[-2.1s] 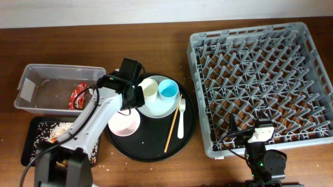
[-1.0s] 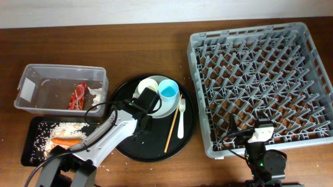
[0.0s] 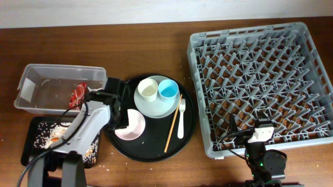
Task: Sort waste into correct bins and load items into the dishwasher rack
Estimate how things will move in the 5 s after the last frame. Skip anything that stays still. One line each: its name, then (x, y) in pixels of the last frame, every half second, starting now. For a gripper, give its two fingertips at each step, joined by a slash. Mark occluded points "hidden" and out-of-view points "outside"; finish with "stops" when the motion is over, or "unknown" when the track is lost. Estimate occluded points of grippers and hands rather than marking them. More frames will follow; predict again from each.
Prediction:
pink bowl: (130, 124) (132, 127) (143, 108) (152, 100) (160, 99) (169, 98) (184, 91) (227, 65) (269, 39) (259, 45) (246, 51)
robot's left gripper: (111, 126)/(120, 125) (117, 131)/(117, 131) (128, 112)/(128, 112) (138, 102)/(138, 102) (144, 89)/(144, 89) (166, 97)/(166, 97) (161, 96)/(161, 96) (150, 81)/(156, 81) (110, 73)/(137, 69) stops
robot's right gripper: (231, 114)/(258, 112) (231, 114)/(258, 112) (231, 114)/(258, 112) (235, 113)/(263, 112) (223, 84)/(244, 74) (182, 97)/(196, 92) (188, 93)/(195, 91) (190, 91)/(190, 91) (269, 42)/(269, 42) (255, 37)/(256, 37) (233, 45)/(240, 40)

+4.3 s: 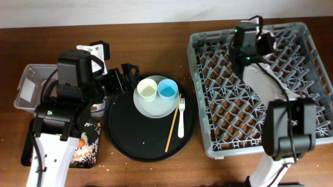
pink bowl: (264, 43) (251, 49) (239, 55) (231, 59) (230, 59) hidden (227, 64) stops
robot's left gripper: (110, 73)/(137, 68) (110, 73)/(137, 68) (110, 73)/(137, 68) (110, 73)/(137, 68) (110, 73)/(137, 68) (110, 73)/(137, 68) (110, 73)/(137, 68) (110, 73)/(137, 68) (110, 73)/(137, 68) (110, 72)/(137, 68) (145, 95)/(154, 92)
robot's right gripper: (271, 40)/(271, 40) (244, 43)/(249, 40) (224, 39)/(236, 33) (234, 61)/(237, 61) (239, 54)/(240, 54) (200, 69)/(208, 68) (173, 90)/(181, 87) (171, 90)/(176, 88) (175, 88)/(175, 88) (185, 85)/(185, 85) (183, 86)/(183, 86)

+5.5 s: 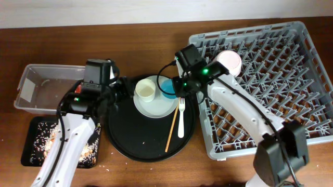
cream cup: (146, 90) (144, 89) (143, 88) (142, 87) (158, 82) (173, 90) (172, 90) (171, 88) (171, 88) (192, 88) (220, 88)
robot's left gripper: (123, 90)/(134, 85) (114, 95)/(131, 89) (128, 92)/(142, 88) (135, 92)/(135, 92) (150, 76)/(150, 76) (165, 80)/(165, 80) (168, 84)/(168, 84) (167, 83)/(167, 83) (171, 90)/(171, 90) (136, 82)/(137, 82) (118, 86)/(136, 84)
robot's right gripper: (179, 87)/(179, 87) (171, 92)/(181, 89) (183, 85)/(198, 81) (183, 85)/(200, 81) (193, 101)/(193, 82) (186, 112)/(186, 87) (188, 106)/(187, 81) (179, 99)/(178, 88) (182, 92)/(181, 83) (201, 73)/(210, 69) (220, 90)/(231, 88)

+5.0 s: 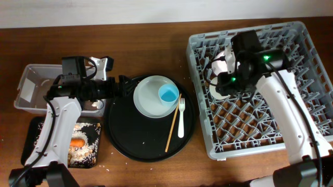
cream cup: (220, 88) (215, 97) stops
blue cup: (169, 95) (169, 95) (169, 95) (169, 95) (162, 84) (153, 84) (162, 94) (162, 96) (207, 89) (251, 83) (247, 88)
robot's left gripper: (118, 86)/(136, 84) (118, 86)/(136, 84) (118, 86)/(136, 84) (144, 96)/(161, 95) (158, 96)/(158, 96) (134, 76)/(134, 76) (158, 87)/(158, 87) (158, 88)/(158, 88) (143, 85)/(146, 87) (134, 83)/(145, 89) (102, 86)/(125, 90)
robot's right gripper: (220, 90)/(231, 88) (214, 99)/(228, 97) (214, 88)/(241, 84) (215, 92)/(242, 88) (216, 93)/(242, 89) (192, 95)/(210, 87) (172, 108)/(173, 89) (169, 107)/(170, 96) (176, 90)/(179, 82) (257, 83)/(271, 85) (244, 89)/(257, 91)

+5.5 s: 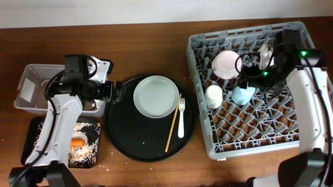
grey plate: (156, 97) (157, 97) (159, 98) (160, 98) (157, 99) (152, 101) (201, 65) (249, 50) (262, 59) stops
robot's right gripper: (237, 85)/(259, 89) (171, 94)/(184, 87) (166, 97)/(177, 93) (172, 94)/(184, 90) (167, 100)/(179, 96) (172, 100)/(175, 99) (193, 72)/(193, 72) (303, 29)/(303, 29) (277, 47)/(278, 47) (239, 48)/(270, 43) (173, 107)/(173, 107)

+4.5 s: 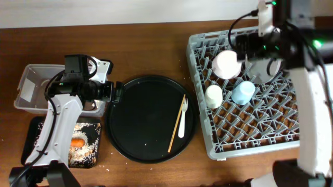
wooden chopstick: (176, 123) (176, 123) (176, 123) (177, 123) (188, 108) (247, 100) (233, 99) (228, 102) (225, 103) stops
robot's right gripper: (239, 48)/(270, 43) (173, 107)/(173, 107) (174, 116)/(182, 119) (176, 116)/(180, 117) (180, 97)/(180, 97) (243, 88)/(243, 88) (228, 90)/(230, 89) (205, 93)/(215, 91) (180, 105)/(180, 105) (181, 113)/(186, 114) (181, 116)/(181, 116)

